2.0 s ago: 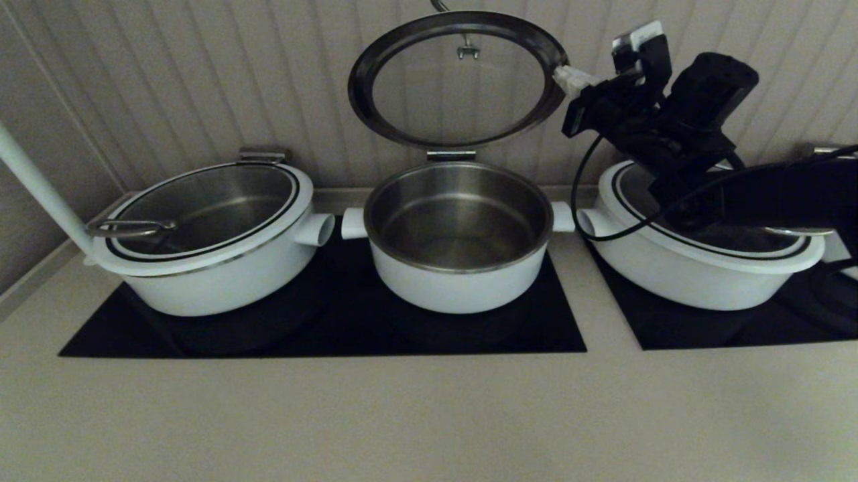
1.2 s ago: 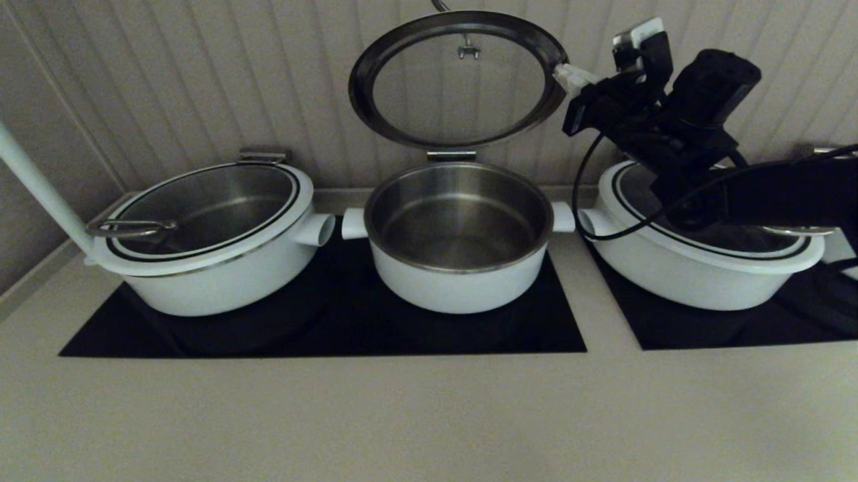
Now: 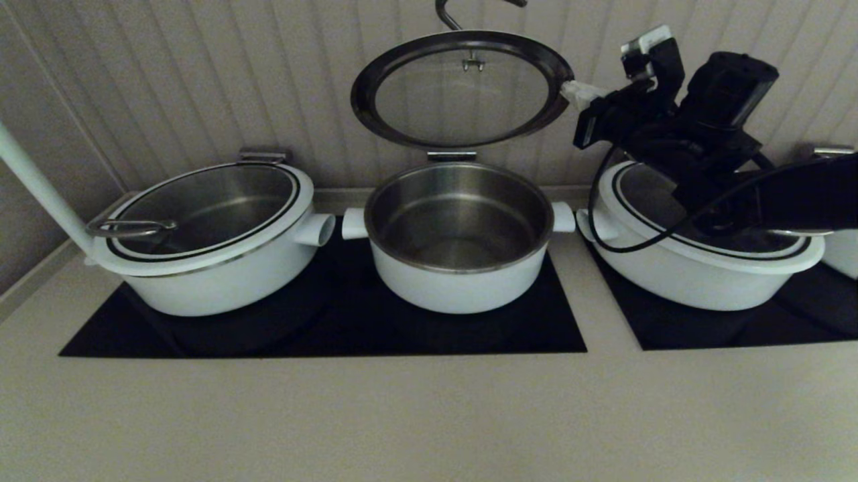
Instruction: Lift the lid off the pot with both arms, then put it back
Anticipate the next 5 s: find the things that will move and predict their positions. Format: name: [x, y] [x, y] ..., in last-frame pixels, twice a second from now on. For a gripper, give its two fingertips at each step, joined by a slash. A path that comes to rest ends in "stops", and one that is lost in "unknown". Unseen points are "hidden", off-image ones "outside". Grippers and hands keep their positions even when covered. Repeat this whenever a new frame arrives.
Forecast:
robot's right gripper: [570, 90]/[573, 89] [571, 97]/[573, 96] [574, 103]/[576, 102] [576, 118]/[578, 117] [591, 132]/[593, 131] [650, 129]/[652, 128] [724, 44]/[727, 44] [653, 92]/[655, 91] [697, 40]/[700, 40] [617, 84]/[618, 83] [606, 66]/[608, 65]

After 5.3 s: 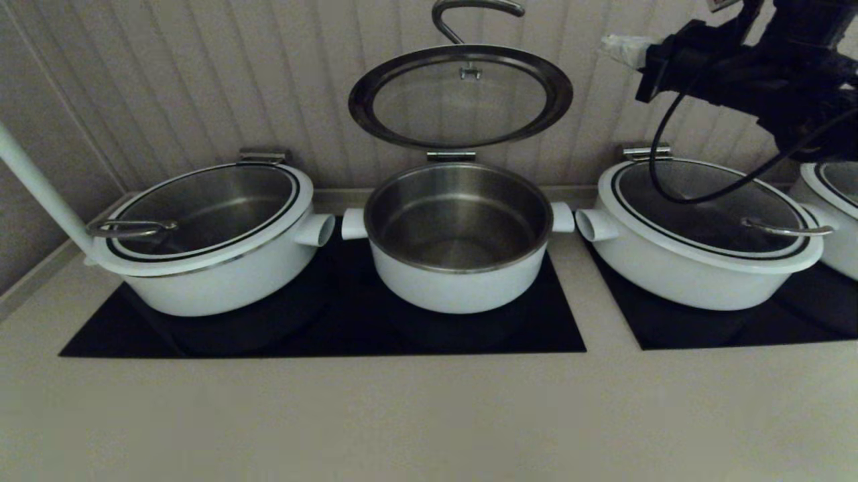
hinged glass pot lid with metal handle: [461, 95] [461, 96] [461, 108] [461, 114] [461, 121] [461, 127] [461, 137] [461, 144] [461, 153] [460, 161] [459, 171]
robot's right gripper: [600, 51]/[601, 49] [565, 73]/[567, 71] [551, 85]/[552, 84] [545, 94]/[546, 92] [539, 98]/[540, 96] [530, 102]/[531, 101] [527, 118]/[529, 117] [531, 130]/[532, 129] [535, 144]/[536, 143] [534, 157]/[535, 156] [532, 172]/[532, 171]

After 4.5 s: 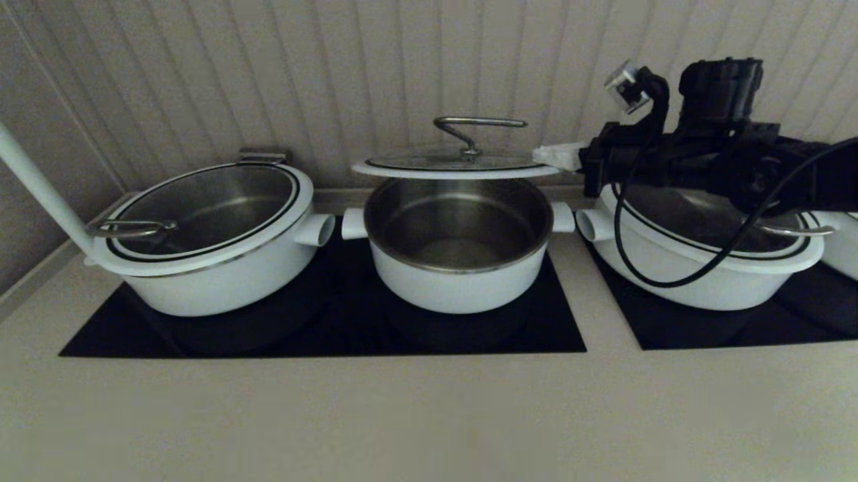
hinged glass pot lid with metal handle: [460, 162] [459, 172] [459, 185] [459, 197] [459, 202] [459, 211] stops
robot's right gripper: [534, 158]/[535, 157] [531, 173]/[532, 172] [527, 185]/[528, 184] [522, 205]/[522, 204] [520, 221]/[521, 220] [523, 242]/[523, 240] [525, 259]/[526, 258] [526, 270]/[527, 269] [528, 269]/[529, 268] [542, 270]/[542, 269] [573, 255]/[574, 254]

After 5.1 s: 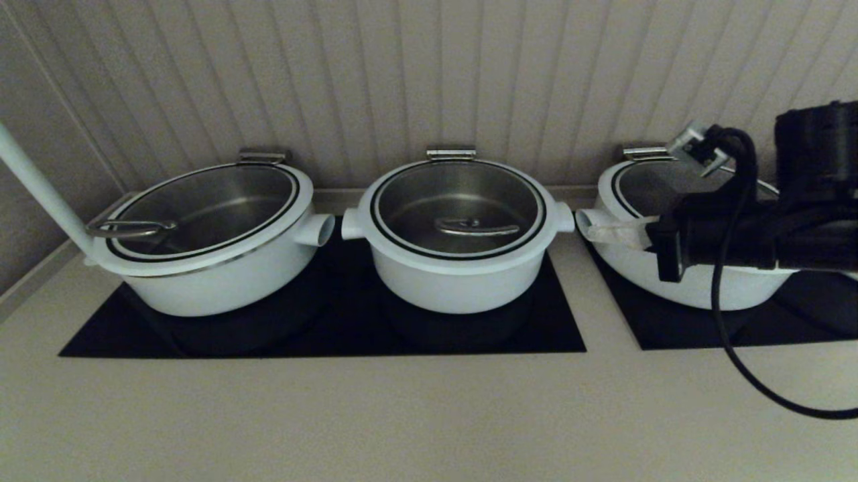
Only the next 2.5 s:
robot's right gripper: [588, 239]/[589, 237] [729, 181]/[732, 180] [847, 339]/[851, 338] outside outside outside

